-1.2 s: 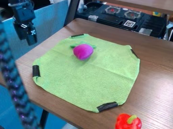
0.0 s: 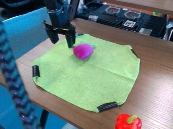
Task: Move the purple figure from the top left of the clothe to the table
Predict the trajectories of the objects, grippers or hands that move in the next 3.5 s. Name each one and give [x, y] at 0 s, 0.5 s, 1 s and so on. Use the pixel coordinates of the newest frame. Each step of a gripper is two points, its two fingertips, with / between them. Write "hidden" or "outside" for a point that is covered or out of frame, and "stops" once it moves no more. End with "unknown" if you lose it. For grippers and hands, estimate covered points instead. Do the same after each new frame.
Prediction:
purple plush radish: [83, 51] [83, 51] [83, 51] [85, 51] [97, 47] [114, 44] [141, 50] [167, 56]
black robot gripper: [54, 44]/[71, 48] [61, 47]/[78, 48] [69, 50]/[86, 48] [75, 52]/[89, 51] [89, 48]/[100, 47] [107, 44]/[116, 43] [134, 50]/[142, 49] [161, 56]/[168, 55]

